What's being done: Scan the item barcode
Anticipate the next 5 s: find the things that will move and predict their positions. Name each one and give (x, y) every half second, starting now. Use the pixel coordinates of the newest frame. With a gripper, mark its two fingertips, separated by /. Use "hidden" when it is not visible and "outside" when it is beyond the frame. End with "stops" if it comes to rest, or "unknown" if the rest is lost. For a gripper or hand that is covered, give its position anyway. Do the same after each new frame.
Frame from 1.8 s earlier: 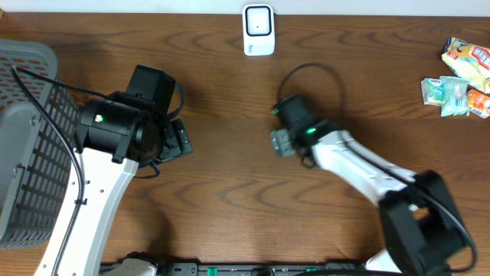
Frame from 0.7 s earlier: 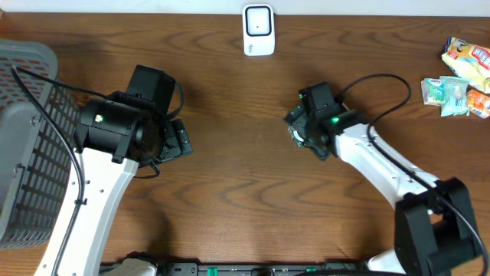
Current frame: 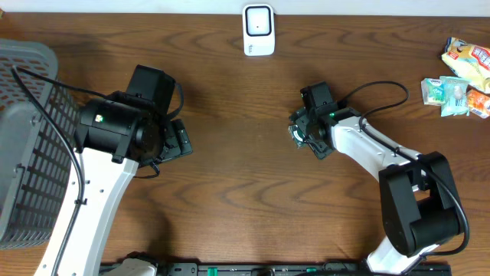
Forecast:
small dark green packet with round white label: (301, 134) (299, 134) (300, 138) (306, 144) (309, 146) (309, 147) (309, 147) (307, 144) (298, 129) (286, 110) (274, 90)
robot's right gripper: (299, 119)/(317, 145) (296, 118)/(312, 140) (299, 128)/(314, 146) (303, 135)/(324, 149) (299, 140)/(320, 152) (300, 141)/(319, 152) (302, 142)/(320, 152) (301, 140)/(319, 149) (290, 115)/(308, 121) (272, 70)/(290, 73) (267, 36)/(286, 37)

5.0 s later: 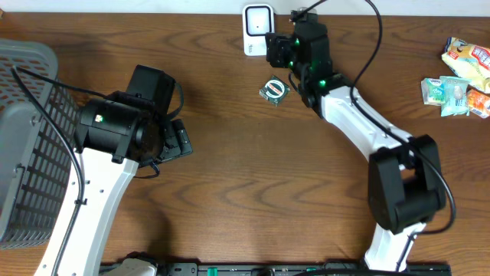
small dark green packet with round white label: (274, 90) (274, 90) (274, 90) (273, 92) (277, 92) (282, 93) (288, 93) (295, 94) (303, 96) stops
robot's right gripper: (267, 36)/(286, 37) (262, 56)/(284, 61) (259, 64)/(271, 67) (252, 79)/(254, 79) (272, 98)/(274, 99) (290, 83)/(292, 84) (273, 71)/(273, 71) (281, 94)/(281, 94) (285, 93)/(308, 95) (294, 83)/(326, 77) (287, 89)/(316, 81)

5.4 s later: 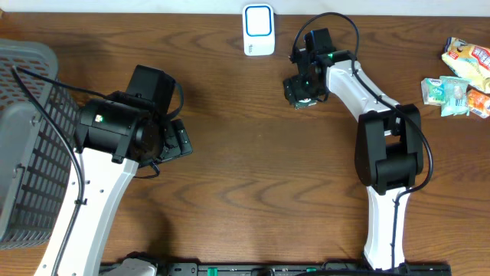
small dark green packet with round white label: (305, 96) (305, 96) (296, 97) (281, 67) (266, 38) (251, 8) (255, 15) (296, 12) (390, 36) (410, 72) (410, 72)
robot's right gripper: (287, 94)/(311, 87) (290, 95)/(309, 90) (283, 92)/(300, 92) (264, 46)/(274, 53) (255, 10)/(264, 18) outside/(262, 7) (250, 1)/(257, 8) outside/(304, 1) (407, 32)/(422, 41) (424, 59)/(458, 75) (419, 55)/(451, 74)

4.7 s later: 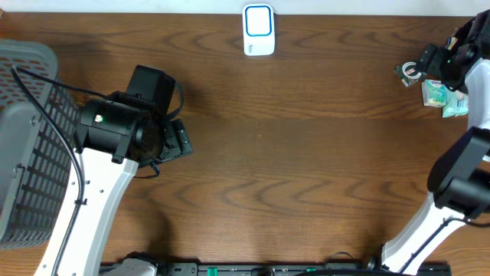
robot's right gripper: (418, 60)/(450, 76) (405, 65)/(436, 82) (347, 133)/(382, 138) (334, 187)/(365, 200) (334, 188)/(366, 202) (329, 182)/(359, 189) (320, 178)/(353, 157) (322, 181)/(358, 156) (327, 170)/(366, 148) (331, 164)/(372, 146) (338, 162)/(378, 152)

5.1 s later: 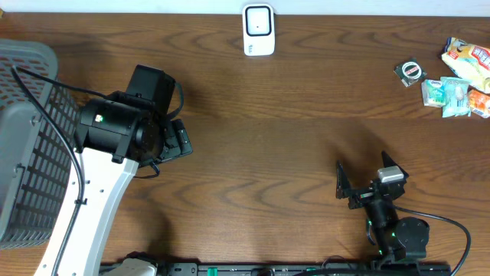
robot's left gripper: (134, 155)/(178, 142) (134, 155)/(178, 142) (134, 155)/(178, 142) (134, 155)/(178, 142) (134, 155)/(178, 142) (135, 154)/(179, 141) (151, 149)/(192, 141) (150, 152)/(188, 152) (154, 156)/(191, 162) (145, 156)/(183, 160) (135, 155)/(174, 157)

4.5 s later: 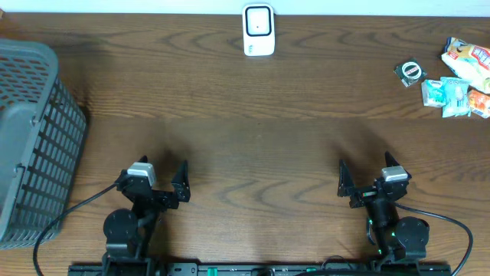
robot's left gripper: (145, 156)/(183, 160) (135, 155)/(174, 157) (137, 155)/(177, 158) stops

